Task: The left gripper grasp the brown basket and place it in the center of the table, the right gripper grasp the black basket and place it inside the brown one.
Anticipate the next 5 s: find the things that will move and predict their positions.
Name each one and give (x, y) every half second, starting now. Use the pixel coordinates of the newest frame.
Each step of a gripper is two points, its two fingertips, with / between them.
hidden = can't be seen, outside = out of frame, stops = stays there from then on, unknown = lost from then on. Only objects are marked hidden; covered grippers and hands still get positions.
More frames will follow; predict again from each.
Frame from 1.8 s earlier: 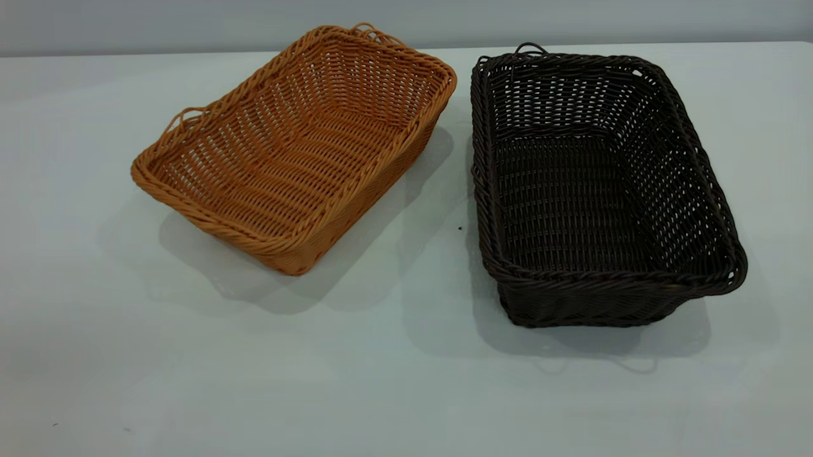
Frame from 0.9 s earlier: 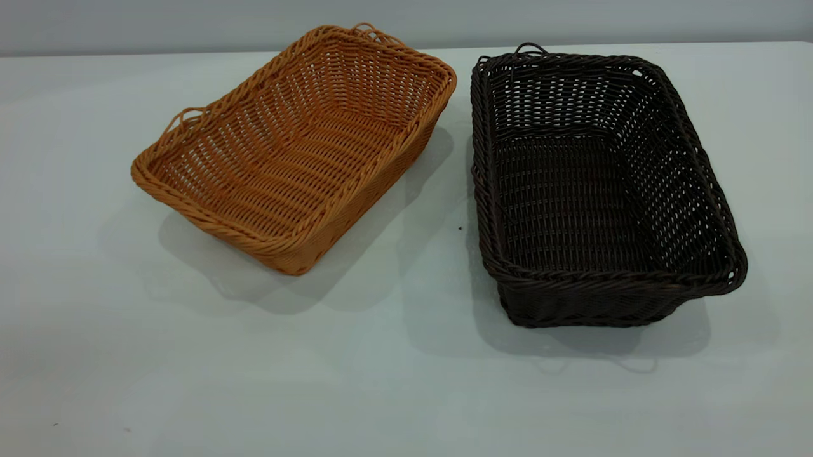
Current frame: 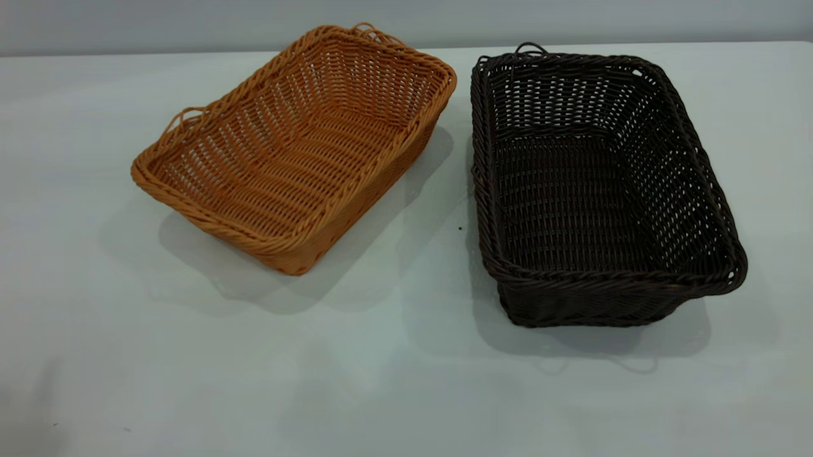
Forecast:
brown wicker basket: (299, 149) (299, 149) (299, 149) (304, 141) (304, 120) (282, 95) (260, 71) (249, 79) (300, 126) (373, 191) (400, 222)
black wicker basket: (600, 188) (600, 188) (600, 188) (600, 188) (600, 188) (600, 188) (600, 188) (609, 171) (697, 77) (749, 18) (730, 23)
robot's left gripper: outside outside (216, 48)/(258, 62) (246, 121)/(277, 132) (232, 68)/(238, 70) (199, 11)/(205, 13) (199, 10)/(205, 12) (213, 20)/(219, 23) (266, 53)/(269, 56) (394, 143)/(394, 149) (414, 131)/(419, 163)
robot's right gripper: outside outside outside outside (729, 124)/(798, 189) (568, 247)/(626, 305) (577, 279)/(625, 336) (626, 274)/(637, 287) (796, 111)/(799, 119) outside outside

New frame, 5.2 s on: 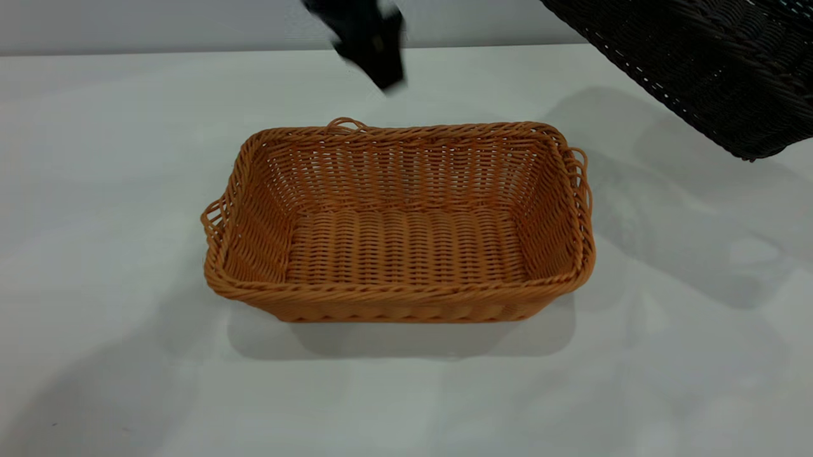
black wicker basket: (718, 28) (565, 77) (405, 133) (399, 161) (404, 182) stops
robot's left gripper: (376, 62)/(397, 93) outside outside outside outside outside outside outside outside outside outside
robot's right gripper: outside (723, 83)/(729, 89) (573, 124)/(580, 128) (551, 159)/(558, 162) (530, 154)/(570, 170) outside outside outside outside outside outside

